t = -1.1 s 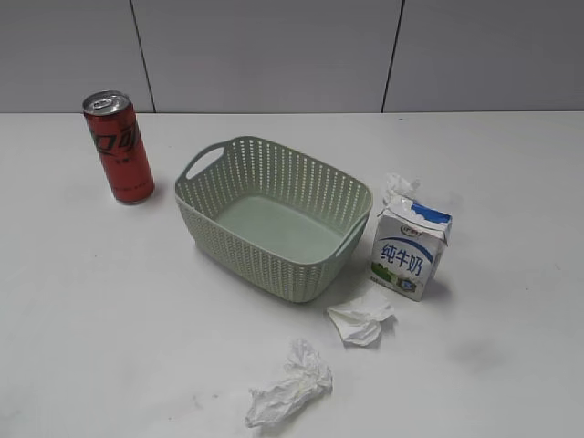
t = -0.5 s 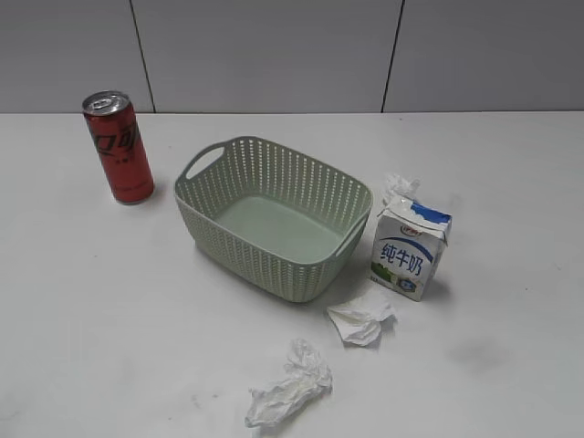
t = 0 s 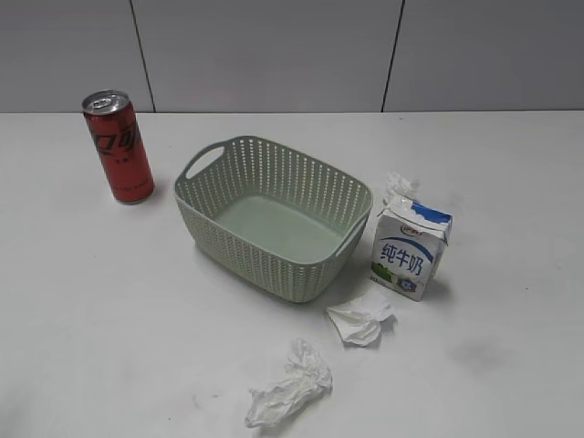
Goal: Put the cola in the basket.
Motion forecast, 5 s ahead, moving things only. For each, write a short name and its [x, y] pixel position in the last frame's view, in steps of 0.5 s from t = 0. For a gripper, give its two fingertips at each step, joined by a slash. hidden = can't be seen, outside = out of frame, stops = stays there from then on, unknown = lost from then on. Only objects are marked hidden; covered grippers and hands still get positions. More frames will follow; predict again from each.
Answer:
red cola can: [120, 147] [120, 147] [120, 147] [120, 147] [120, 147] [118, 147] [102, 126] [157, 77] [234, 122] [265, 183] [268, 195]
robot's left gripper: outside outside outside/[28, 8] [73, 97]/[121, 110] [89, 115]/[135, 128] [99, 121]/[136, 132] [72, 92]/[113, 103] [108, 9]/[153, 25] [230, 66]/[272, 87] [254, 159]/[288, 180] [254, 159]/[296, 182]

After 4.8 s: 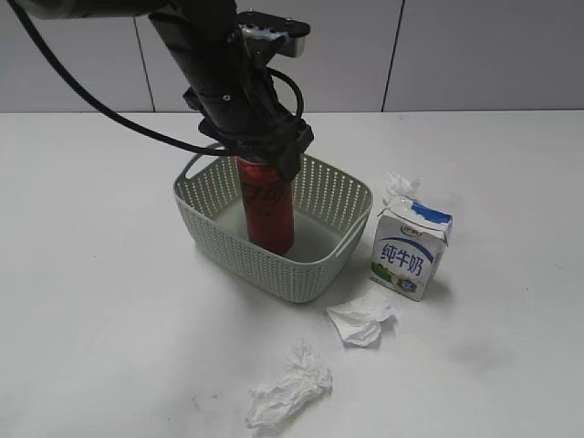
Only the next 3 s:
robot's left gripper: [256, 160]/[290, 180] [240, 93]/[289, 114] [35, 76]/[84, 85] outside outside outside outside

